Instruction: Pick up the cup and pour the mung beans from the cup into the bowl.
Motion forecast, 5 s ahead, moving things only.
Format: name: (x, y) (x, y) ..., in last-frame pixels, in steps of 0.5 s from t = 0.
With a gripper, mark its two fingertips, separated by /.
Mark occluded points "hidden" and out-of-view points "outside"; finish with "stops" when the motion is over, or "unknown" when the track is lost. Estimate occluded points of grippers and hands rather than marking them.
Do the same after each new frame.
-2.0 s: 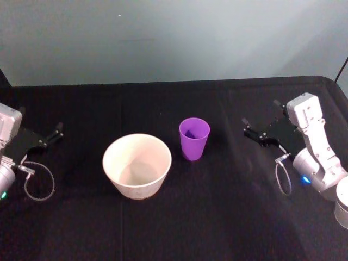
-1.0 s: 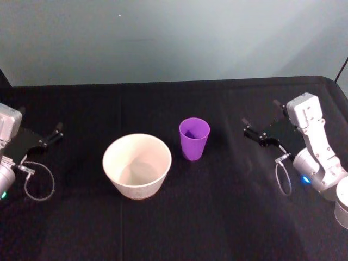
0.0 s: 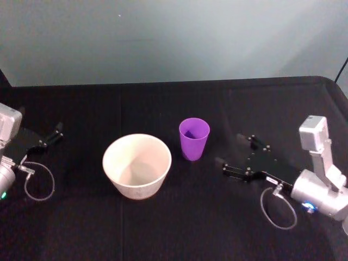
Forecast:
purple plastic cup: (194, 139) (194, 139) (194, 139) (194, 139) (195, 138) (195, 136) (202, 109) (212, 73) (215, 64) stops
robot's right gripper: (217, 163)/(237, 140) (197, 159)/(217, 136) (189, 151)/(210, 131) (180, 145)/(201, 125) (178, 143)/(199, 124) (180, 141)/(196, 126) (186, 116)/(202, 102) (196, 71)/(215, 56) (198, 66)/(216, 51) stops

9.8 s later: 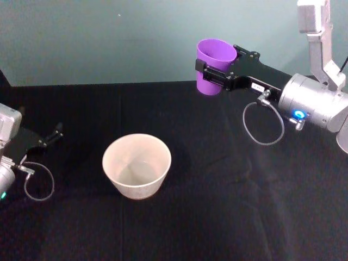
purple plastic cup: (215, 66) (215, 66) (215, 66) (215, 66) (215, 66) (215, 66) (215, 66) (215, 66) (215, 66) (206, 65) (190, 73)
robot's right gripper: (198, 67)/(216, 53) (198, 67)/(216, 53) (198, 67)/(216, 53) (198, 67)/(216, 53) (198, 67)/(216, 53) (198, 67)/(216, 53) (198, 67)/(216, 53) (198, 67)/(216, 53) (198, 67)/(216, 53) (192, 64)/(211, 49) (177, 78)/(195, 60)

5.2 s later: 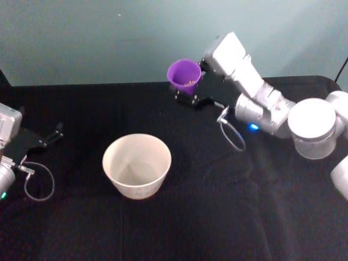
purple plastic cup: (184, 78) (172, 99) (168, 106) (168, 105) (167, 109) (166, 112) (163, 115) (161, 117) (159, 119) (160, 118) (161, 116)
mung beans: (190, 85) hidden (176, 109) (175, 108) (172, 112) (169, 116) (165, 120) (160, 124) (155, 130) (150, 141) (140, 166)
robot's right gripper: (174, 90)/(190, 68) (167, 113)/(175, 87) (164, 119)/(170, 92) (162, 117)/(168, 91) (161, 122)/(164, 96) (162, 124)/(160, 100) (158, 128)/(154, 105) (156, 129)/(151, 108) (154, 131)/(146, 113) (156, 130)/(147, 113) (158, 127)/(147, 113)

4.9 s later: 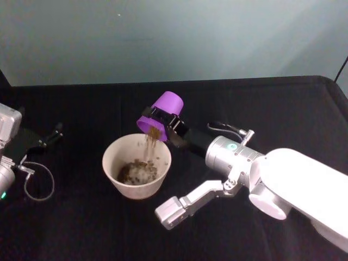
purple plastic cup: (161, 116) (159, 116) (163, 111) (170, 105) (177, 99) (181, 98) (185, 99) (187, 104) (189, 109) (188, 118) (187, 127)
mung beans: (141, 165) (139, 170) stops
robot's right gripper: (158, 127)/(147, 112) (157, 126)/(144, 115) (158, 124)/(143, 116) (164, 118)/(157, 99) (170, 110)/(179, 84) (173, 106)/(188, 86) (172, 104)/(187, 85) (172, 101)/(188, 84) (176, 112)/(190, 96) (174, 127)/(187, 110) (172, 137)/(184, 119)

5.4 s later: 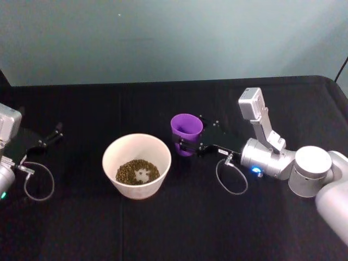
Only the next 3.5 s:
robot's right gripper: (174, 139)/(186, 122) (176, 138)/(188, 121) (175, 139)/(189, 120) (174, 141)/(191, 119) (178, 122)/(196, 100) (213, 91)/(241, 80) (234, 90)/(266, 82) (234, 90)/(265, 81)

